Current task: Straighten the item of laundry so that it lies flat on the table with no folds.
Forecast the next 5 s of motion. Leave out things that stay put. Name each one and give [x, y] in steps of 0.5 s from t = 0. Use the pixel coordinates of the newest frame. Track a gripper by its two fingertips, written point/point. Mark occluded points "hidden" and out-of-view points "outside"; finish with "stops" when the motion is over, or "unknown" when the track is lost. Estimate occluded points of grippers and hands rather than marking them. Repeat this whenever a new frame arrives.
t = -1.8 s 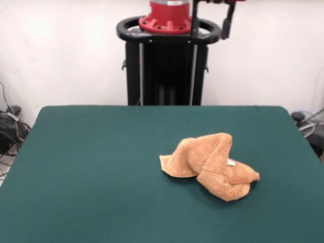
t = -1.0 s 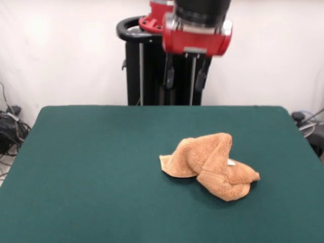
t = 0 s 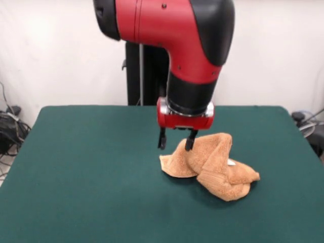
gripper: [187, 145]/[168, 144] [186, 172]/[168, 172] [184, 194]/[167, 195] stops

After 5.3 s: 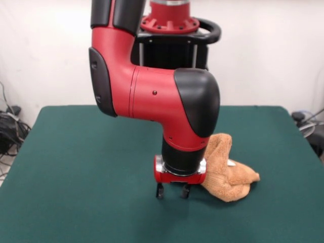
gripper: [184, 196]/[166, 196] [184, 196]/[166, 196] [184, 196]/[166, 196] [183, 191]/[166, 192] [181, 171]/[163, 170] [180, 156]/[160, 155] [187, 156]/[167, 155] [205, 155]/[186, 155] [215, 155]/[196, 156] [214, 164]/[195, 165] [213, 157]/[195, 158]

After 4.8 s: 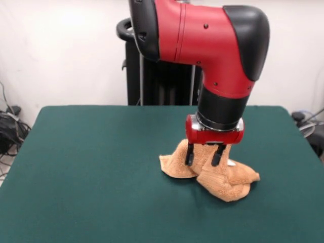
orange towel: [210, 166] [210, 165] [210, 165] [210, 165] [210, 166] [208, 166] [206, 165] [199, 163] [180, 154] [159, 136] [152, 112]
gripper: [213, 162]/[195, 163] [206, 141]/[189, 142] [199, 132]/[183, 131] [196, 132]/[180, 131] [193, 143]/[178, 142] [188, 146]/[174, 146] [180, 146]/[180, 146] [177, 145]/[177, 145] [161, 127]/[161, 127] [151, 95]/[151, 95] [148, 65]/[148, 65]

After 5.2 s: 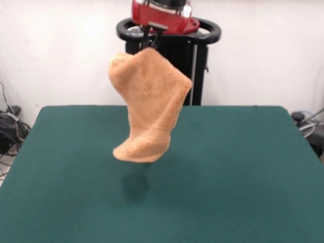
orange towel: [149, 103] [147, 92] [136, 91] [131, 89] [129, 85] [116, 79] [86, 83] [84, 90] [90, 101] [104, 105] [122, 108]
gripper: [149, 53]/[149, 53] [147, 39]/[147, 39] [133, 39]/[133, 39] [119, 38]/[119, 38] [143, 30]/[143, 30] [124, 23]/[124, 23] [88, 26]/[88, 26] [91, 33]/[91, 33] [88, 41]/[88, 41] [95, 49]/[95, 49] [118, 54]/[118, 54]

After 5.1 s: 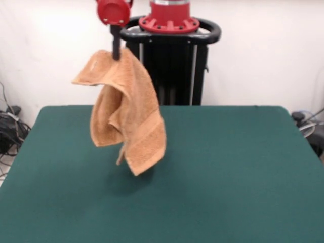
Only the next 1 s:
orange towel: [126, 108] [149, 106] [153, 103]
gripper: [118, 54]/[118, 54] [143, 53]/[143, 53] [149, 52]/[149, 52]

